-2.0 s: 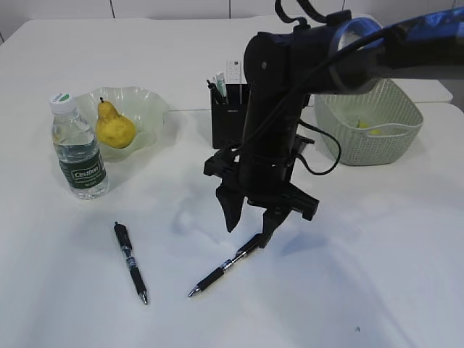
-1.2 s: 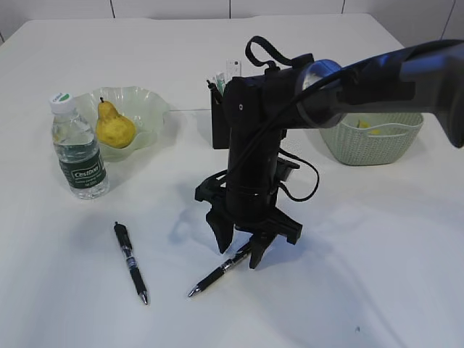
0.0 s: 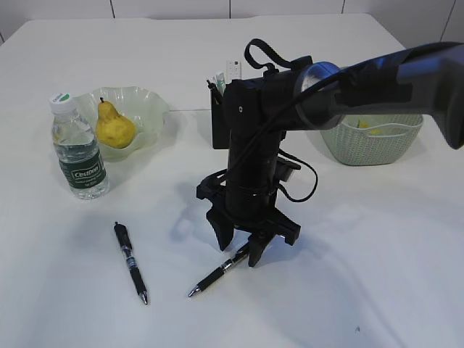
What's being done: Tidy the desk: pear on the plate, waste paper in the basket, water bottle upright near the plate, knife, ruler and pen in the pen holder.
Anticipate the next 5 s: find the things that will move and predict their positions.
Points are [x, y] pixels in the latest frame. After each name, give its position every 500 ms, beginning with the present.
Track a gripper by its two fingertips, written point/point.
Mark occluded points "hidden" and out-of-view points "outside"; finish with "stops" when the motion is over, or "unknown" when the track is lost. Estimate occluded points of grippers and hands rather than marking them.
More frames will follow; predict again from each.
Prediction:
black pen: [225, 265] [225, 265] [225, 265] [226, 266] [228, 268] [246, 268] [225, 202] [230, 157] [235, 111] [240, 66] [239, 58]
robot's right gripper: [225, 247]/[252, 261] [227, 246]/[254, 260] [232, 244]/[259, 258] [232, 248]/[258, 262] [236, 251]/[247, 257] [247, 249]/[256, 249] [223, 190]/[231, 189] [213, 70]/[222, 69] [217, 6]/[225, 4] [231, 41]/[239, 38] [239, 36]/[246, 34]

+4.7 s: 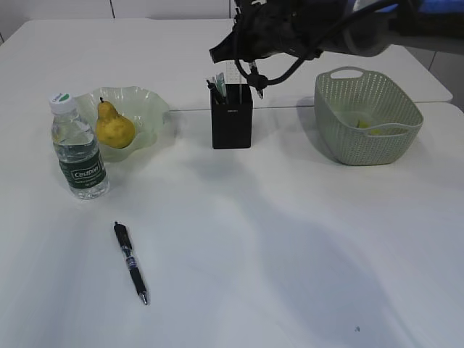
black pen: [252, 63] [229, 55] [229, 58] [227, 67] [225, 71] [226, 77] [228, 102] stops
robot's right gripper: [245, 44]/[252, 41] [227, 46]/[233, 43] [225, 56]/[230, 53] [222, 58]/[228, 55] [220, 63]/[225, 60] [220, 65]/[229, 60] [220, 64]/[233, 57] [233, 34]/[244, 20] [248, 66]/[256, 50] [300, 68]/[304, 48] [346, 89]/[342, 69]

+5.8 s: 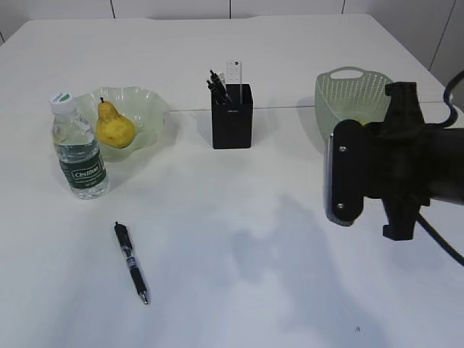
robot's right gripper: [353, 170]/[352, 146] [371, 209]/[380, 191] [338, 244]/[354, 231] [358, 273]/[374, 259] [281, 315]/[300, 303] [183, 257]/[206, 250] [117, 234]/[150, 231] [120, 231]/[150, 223] [122, 233]/[150, 223] [102, 224]/[131, 214] [103, 243]/[131, 233]

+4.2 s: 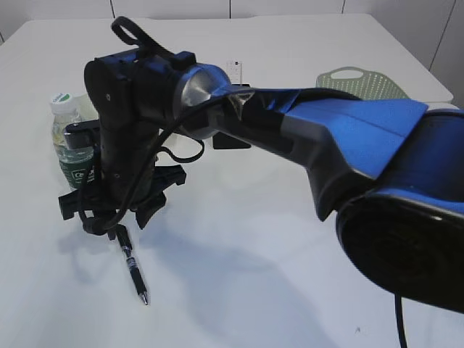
black pen: [131, 262] [131, 262] [131, 262] [128, 265] [126, 265] [131, 261] [138, 245] [149, 208] [161, 170] [210, 120] [234, 75]
robot's right gripper: [111, 231]/[139, 222] [105, 229]/[132, 219] [107, 242]/[134, 232] [108, 251]/[134, 242] [109, 260]/[131, 252] [123, 253]/[134, 248] [129, 246]/[137, 242] [125, 206]/[133, 202] [147, 168]/[155, 164] [200, 110]/[208, 107] [230, 66]/[238, 63]

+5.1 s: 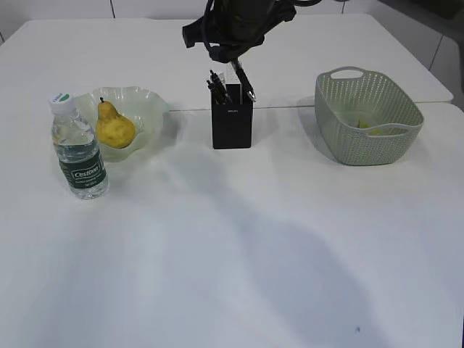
black pen: [236, 65] [248, 30] [234, 42] [232, 36] [236, 49] [233, 62] [232, 69] [233, 71] [232, 75] [233, 80] [233, 80]
robot's right gripper: [230, 56]/[237, 54] [239, 15]/[246, 13] [230, 33]/[237, 31] [227, 24]/[233, 22] [233, 43]/[239, 41] [228, 52]/[233, 50] [227, 64]/[233, 63] [227, 64]/[233, 63] [226, 70]/[232, 69] [228, 74]/[234, 73] [228, 76]/[235, 74]

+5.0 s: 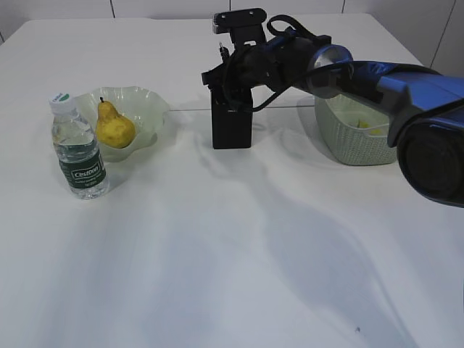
black pen: [233, 80] [233, 89] stops
robot's right gripper: [228, 76]/[235, 74] [227, 76]/[236, 74] [228, 78]/[240, 76] [230, 59]/[243, 58] [242, 19]/[257, 17] outside outside outside outside stops

